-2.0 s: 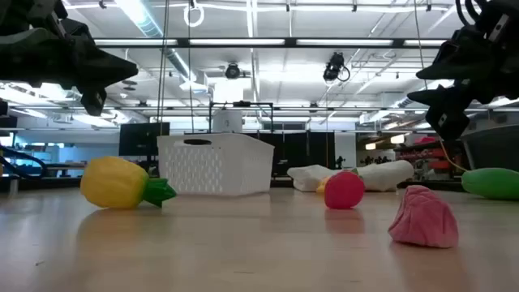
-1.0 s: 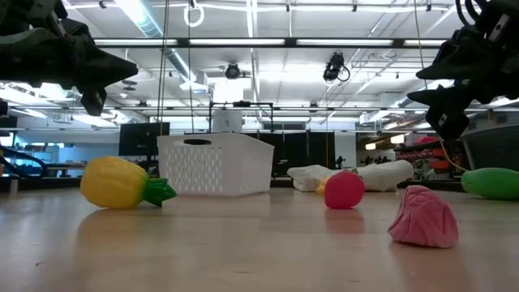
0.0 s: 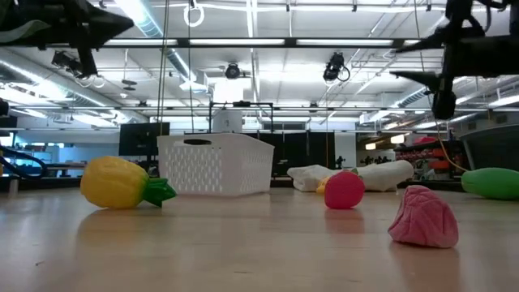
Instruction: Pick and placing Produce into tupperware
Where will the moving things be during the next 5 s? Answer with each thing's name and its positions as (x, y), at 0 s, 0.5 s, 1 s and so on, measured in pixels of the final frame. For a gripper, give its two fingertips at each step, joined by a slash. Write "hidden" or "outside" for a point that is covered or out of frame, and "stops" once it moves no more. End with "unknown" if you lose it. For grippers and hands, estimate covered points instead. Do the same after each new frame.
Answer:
green toy cucumber: (495, 183) (495, 183) (495, 183) (495, 183) (495, 183) (495, 183) (495, 183) (495, 183) (493, 183) (395, 118) (298, 53)
robot's left gripper: (134, 21)/(134, 20) outside outside outside outside outside (115, 4)/outside stops
robot's right gripper: (387, 57)/(387, 76) (389, 40)/(386, 58) outside outside (416, 81)/(437, 83) outside (490, 173)/(517, 164) (480, 175)/(501, 167) (492, 201)/(517, 193) (451, 189)/(472, 187) (269, 44)/(280, 63)

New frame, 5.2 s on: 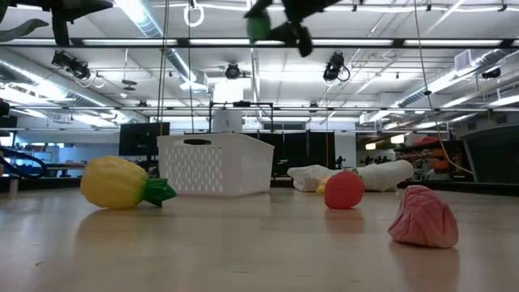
green toy cucumber: (259, 27) (235, 100) (221, 144) hidden hidden hidden hidden hidden hidden hidden hidden
yellow oblong toy vegetable: (329, 185) (329, 185) (329, 185) (329, 185) (329, 185) (329, 185) (329, 185) (329, 185) (329, 185) (321, 185) (302, 185)
robot's left gripper: (115, 5)/outside (115, 7)/outside (115, 14)/(116, 6) (115, 15)/(116, 6) (115, 14)/(116, 6) (115, 14)/(116, 7) (115, 14)/(116, 6) (115, 21)/(116, 13) stops
robot's right gripper: (240, 18)/(252, 39) (209, 104)/(228, 116) (204, 155)/(223, 162) (206, 158)/(225, 163) (210, 120)/(230, 130) (290, 89)/(314, 97) (335, 165)/(364, 160) (318, 172)/(349, 172) (317, 187)/(347, 185) (307, 184)/(327, 186) (287, 148)/(294, 150)

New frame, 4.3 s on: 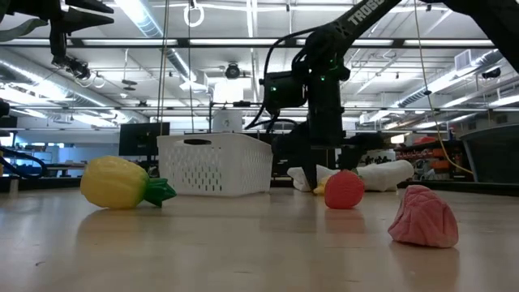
yellow oblong toy vegetable: (328, 185) (310, 185) (291, 186) (286, 186) (285, 186) (284, 186) (281, 185) stops
flat yellow toy slice: (334, 191) (330, 188) (325, 185) (312, 193) stops
white plastic basket: (216, 165) (212, 165) (208, 165) stops
robot's left gripper: (115, 21)/(116, 13) (115, 21)/(116, 13) (115, 21)/(116, 13) (115, 20)/(116, 13) (115, 20)/(116, 13) (115, 23)/(116, 16) (115, 28)/(115, 22) stops
robot's right gripper: (314, 196)/(343, 195) (291, 169)/(299, 171) (291, 116)/(291, 116) (290, 110)/(295, 112) (299, 115)/(315, 120) (279, 160)/(301, 166) (272, 184)/(294, 189) (273, 183)/(295, 188) (277, 184)/(288, 187) (292, 170)/(295, 170) (286, 166)/(298, 169)

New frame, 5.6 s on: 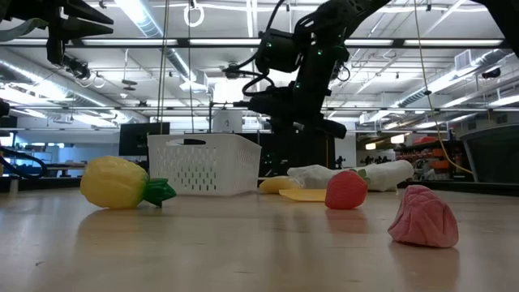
yellow oblong toy vegetable: (279, 185) (279, 185) (279, 185) (277, 185) (276, 178) (256, 131) (217, 86) (204, 101) hidden hidden hidden
robot's right gripper: (278, 164)/(294, 168) (279, 169)/(296, 172) (277, 173)/(294, 176) (278, 193)/(295, 194) (280, 192)/(292, 193) (273, 144)/(285, 149) (212, 74)/(221, 87) (195, 104)/(205, 112) (203, 142)/(213, 146) (206, 153)/(217, 156) (201, 115)/(217, 125)

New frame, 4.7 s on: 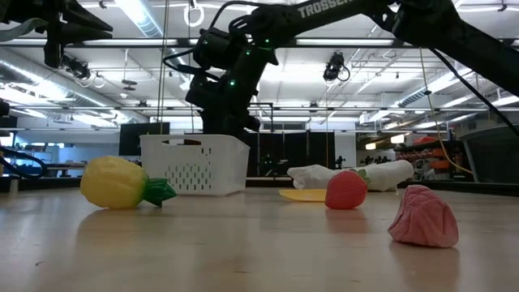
flat yellow toy slice: (309, 195) (309, 195) (309, 195) (309, 195) (309, 195) (309, 195) (299, 195) (269, 156) (238, 84) (210, 55) (182, 92)
robot's right gripper: (203, 152)/(216, 155) (218, 72)/(230, 85) (295, 88)/(303, 96) (329, 167)/(339, 170) (333, 185)/(342, 188) (341, 200)/(350, 202) (334, 199)/(336, 200) (291, 177)/(291, 177) (255, 80)/(255, 80) (218, 76)/(218, 76) (206, 118)/(206, 118)

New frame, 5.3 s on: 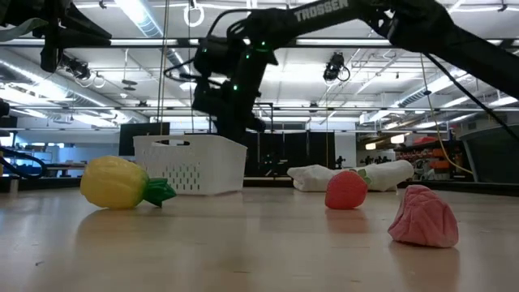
robot's left gripper: (112, 43)/(113, 39) (112, 43)/(113, 39) (112, 43)/(113, 39) (114, 15)/(113, 9) outside outside (161, 0)/outside (133, 104)/(125, 73) (134, 169)/(122, 159) (131, 182)/(115, 175) (125, 192)/(110, 189)
robot's right gripper: (220, 157)/(220, 157) (217, 160)/(218, 161) (207, 153)/(214, 155) (216, 75)/(223, 86) (249, 0)/(255, 13) outside outside stops

